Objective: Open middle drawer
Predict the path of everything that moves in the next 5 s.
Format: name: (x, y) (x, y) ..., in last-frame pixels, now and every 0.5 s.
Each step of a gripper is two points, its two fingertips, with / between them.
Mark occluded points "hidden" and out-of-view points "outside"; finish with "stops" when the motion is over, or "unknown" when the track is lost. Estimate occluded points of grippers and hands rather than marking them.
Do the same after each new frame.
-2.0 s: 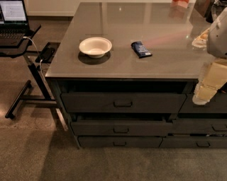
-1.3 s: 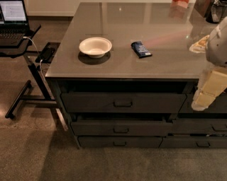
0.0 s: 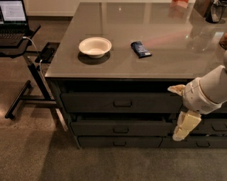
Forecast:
robot gripper: (168, 89)/(177, 139) (162, 95)/(169, 143) (156, 107)/(160, 150) (154, 112)/(154, 151) (154, 114)/(152, 149) (154, 113)/(153, 148) (153, 113)/(152, 148) (154, 115)/(151, 150) (153, 116)/(149, 150) (152, 116)/(148, 149) (150, 116)/(146, 149)

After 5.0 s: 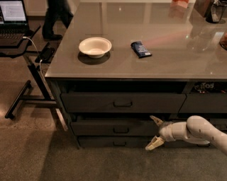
robot gripper: (150, 116)/(146, 149) (149, 114)/(144, 146) (149, 113)/(144, 144) (149, 113)/(143, 142) (149, 113)/(143, 142) (146, 115)/(142, 137) (143, 118)/(141, 132) (143, 123)/(141, 134) (143, 125)/(141, 135) (143, 127)/(141, 136) (143, 127)/(141, 137)

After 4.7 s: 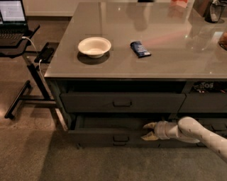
dark gray drawer with metal handle: (121, 130) (121, 130) (121, 129) (121, 129) (121, 131) (121, 132) (121, 133) (121, 136) stops
robot gripper: (143, 128)/(141, 138) (143, 127)/(141, 137) (143, 125)/(142, 136) (145, 121)/(142, 140) (147, 124)/(144, 144) (146, 130)/(144, 142) (146, 133)/(145, 145) (146, 138)/(146, 148) (146, 139)/(146, 149) (146, 138)/(146, 148) (148, 134)/(146, 151)

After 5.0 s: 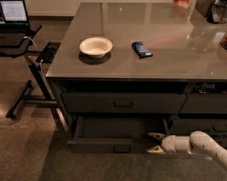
dark gray drawer with metal handle: (121, 135) (121, 136) (121, 139) (121, 140) (121, 141) (121, 141) (121, 141) (121, 141) (121, 142) (122, 145) (122, 147)
robot gripper: (148, 134)/(146, 151) (149, 134)/(147, 154) (149, 142)/(148, 155) (149, 145)/(149, 157) (150, 147)/(149, 158) (150, 147)/(149, 158) (150, 146)/(150, 158) (153, 143)/(152, 163) (157, 146)/(155, 169) (158, 153)/(157, 168) (159, 160)/(159, 168)

